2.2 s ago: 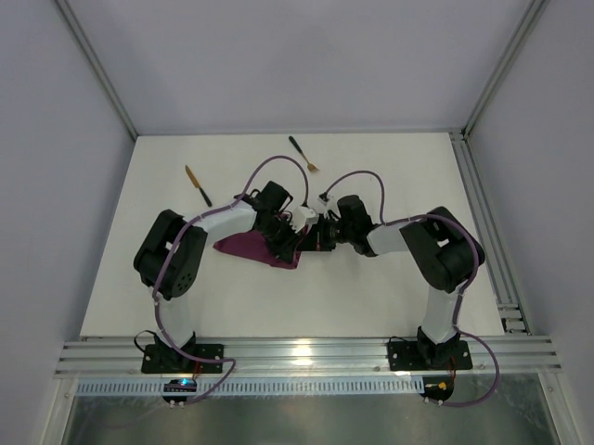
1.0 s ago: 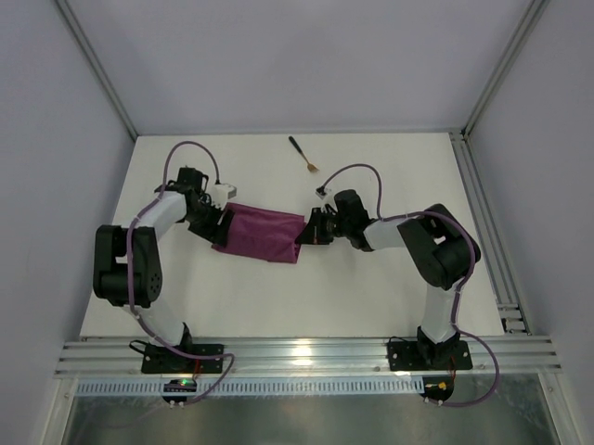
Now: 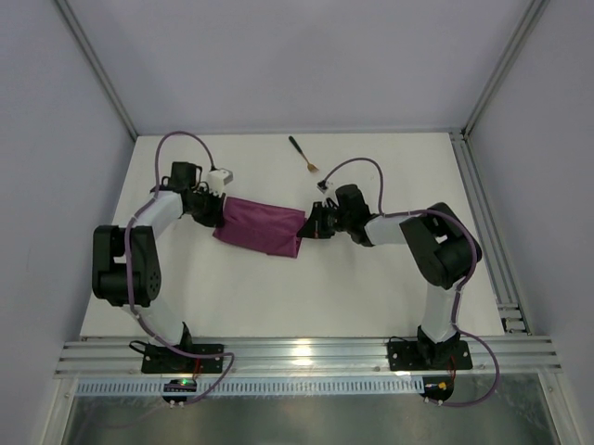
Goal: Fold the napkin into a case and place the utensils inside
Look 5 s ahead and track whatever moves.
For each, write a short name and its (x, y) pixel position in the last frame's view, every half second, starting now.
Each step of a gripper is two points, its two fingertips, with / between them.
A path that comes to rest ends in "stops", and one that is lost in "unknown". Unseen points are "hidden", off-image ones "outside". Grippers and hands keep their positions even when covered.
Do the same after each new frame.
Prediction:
purple cloth napkin: (261, 227) (263, 224) (263, 223) (264, 222) (265, 222) (265, 222) (265, 222) (265, 223) (266, 231) (267, 239) (267, 246)
robot's left gripper: (224, 224)/(224, 224) (226, 227)/(226, 227) (227, 226)/(227, 226) (229, 223)/(229, 223) (229, 218)/(232, 219) (217, 209)/(226, 213) (240, 236)/(245, 254) (238, 231)/(242, 248) (243, 235)/(243, 236) (247, 264)/(247, 264) (242, 265)/(248, 282)
robot's right gripper: (298, 235)/(298, 235) (299, 234)/(301, 234) (306, 220)/(310, 219) (286, 237)/(286, 237) (292, 238)/(292, 238) (293, 238)/(293, 238) (294, 238)/(294, 238) (294, 238)/(294, 238) (294, 239)/(294, 239) (297, 246)/(298, 246) (297, 249)/(299, 249)

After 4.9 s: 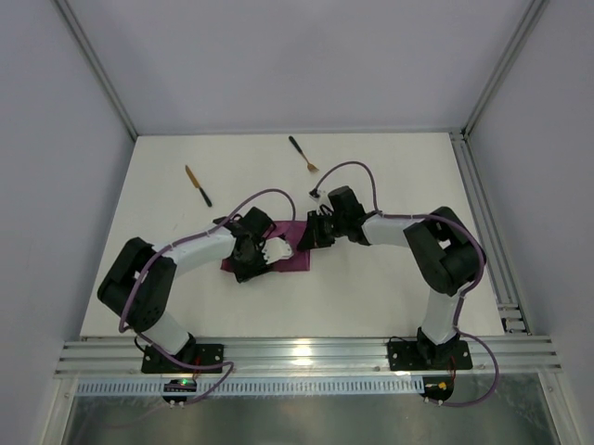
robot's left gripper: (242, 267)/(246, 281) (214, 239)/(226, 250) (226, 256)/(226, 256) (226, 243)/(226, 243) stops
robot's right gripper: (298, 248)/(299, 248) (299, 251)/(299, 251) (299, 251)/(299, 251) (299, 250)/(300, 249) (279, 221)/(281, 221) (283, 235)/(285, 235) (283, 190)/(291, 183) (281, 176)/(299, 159) (269, 220)/(285, 211) (268, 226)/(278, 223) (269, 231)/(272, 230)

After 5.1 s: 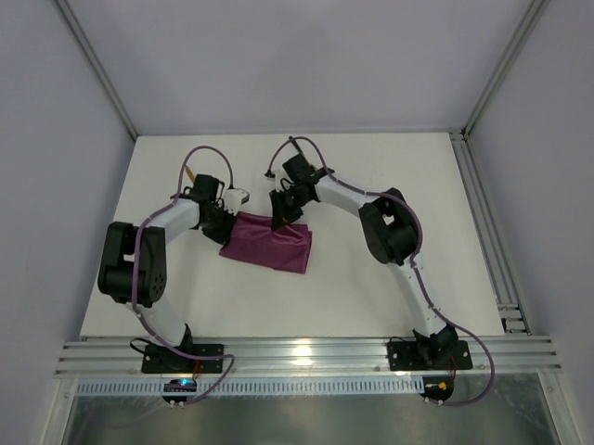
purple cloth napkin: (267, 242) (267, 247) (265, 250) (263, 254) (262, 256) stops
robot's left gripper: (228, 242)/(229, 243) (228, 242)/(229, 243) (228, 242)/(229, 243) (229, 242)/(230, 243) (231, 243)/(232, 243) (223, 241)/(230, 243) (225, 216)/(239, 221) (235, 226)/(241, 228) (235, 238)/(235, 238) (232, 248)/(232, 248) (231, 249)/(231, 249)
robot's right gripper: (272, 231)/(273, 231) (272, 233)/(272, 233) (270, 242)/(271, 241) (266, 248)/(267, 248) (265, 257)/(265, 257) (264, 256)/(264, 256) (264, 255)/(264, 255) (264, 255)/(264, 255) (263, 255)/(266, 253) (261, 266)/(276, 255) (278, 278)/(279, 277)

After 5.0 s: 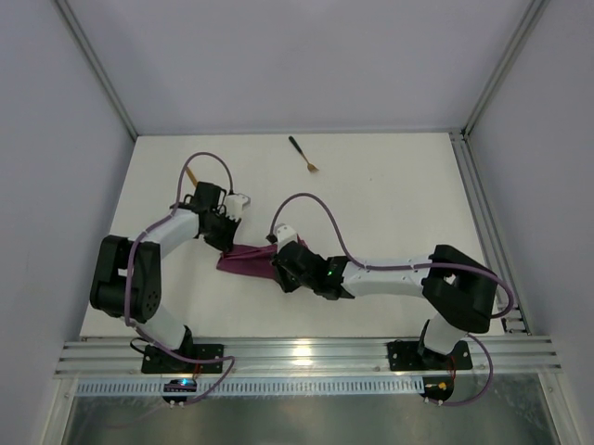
purple cloth napkin: (262, 261) (261, 261) (261, 262) (262, 262) (262, 261) (261, 261) (259, 264) (255, 269) (246, 276) stops
robot's left gripper: (231, 249)/(231, 249) (230, 248)/(230, 248) (228, 258)/(228, 258) (232, 270)/(232, 270) (229, 267)/(229, 267) (228, 266)/(228, 266) (227, 265)/(227, 265) (225, 258)/(225, 258) (222, 257)/(222, 257) stops
robot's right gripper: (276, 277)/(278, 276) (282, 268)/(282, 268) (282, 267)/(282, 267) (281, 265)/(281, 265) (298, 226)/(315, 226) (282, 225)/(296, 228) (284, 241)/(287, 243) (285, 254)/(285, 254) (268, 279)/(268, 279) (268, 302)/(273, 294) (281, 260)/(290, 253)

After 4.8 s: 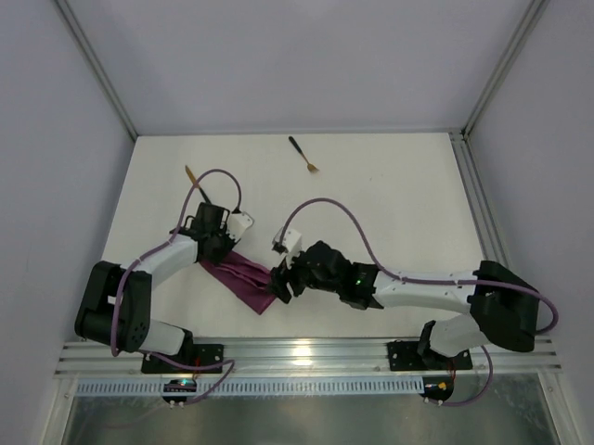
robot's left gripper: (220, 255)/(220, 255) (220, 258)/(220, 258) (220, 258)/(220, 258) (218, 257)/(218, 257) (218, 257)/(218, 257) (216, 256)/(216, 256) (212, 255)/(212, 255) (208, 254)/(210, 256) (206, 256)/(206, 256) stops
robot's right gripper: (266, 286)/(279, 268) (290, 274)/(299, 274) (274, 272)/(283, 273) (283, 271)/(283, 271) (262, 261)/(274, 254) (243, 265)/(253, 257) (241, 275)/(243, 273) (246, 274)/(247, 274) (240, 269)/(244, 266) (235, 236)/(244, 235) (220, 254)/(229, 254)

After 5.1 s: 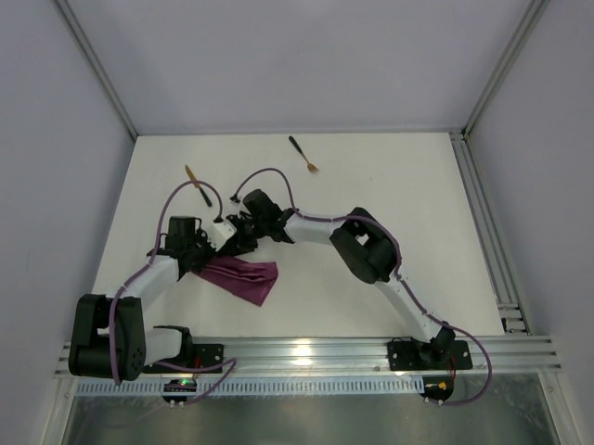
purple cloth napkin: (238, 277) (245, 277) (259, 276) (302, 272) (311, 269) (307, 269) (299, 273) (296, 271) (294, 271) (292, 270) (290, 268)
robot's left gripper: (205, 257)/(205, 257) (205, 255)/(205, 255) (210, 221)/(222, 231) (270, 257)/(277, 278) (308, 269)/(314, 300) (307, 290)/(305, 315) (280, 268)/(286, 299) (288, 283)/(291, 301) (287, 275)/(293, 295) (282, 270)/(291, 288) (284, 277)/(286, 280)
robot's right gripper: (219, 258)/(227, 258) (221, 262)/(221, 262) (257, 255)/(257, 255) (322, 261)/(322, 261) (326, 257)/(326, 257) (324, 257)/(324, 257) (312, 265)/(312, 265) (314, 262)/(314, 262) (315, 260)/(315, 260) (313, 259)/(313, 259) (311, 256)/(311, 256)

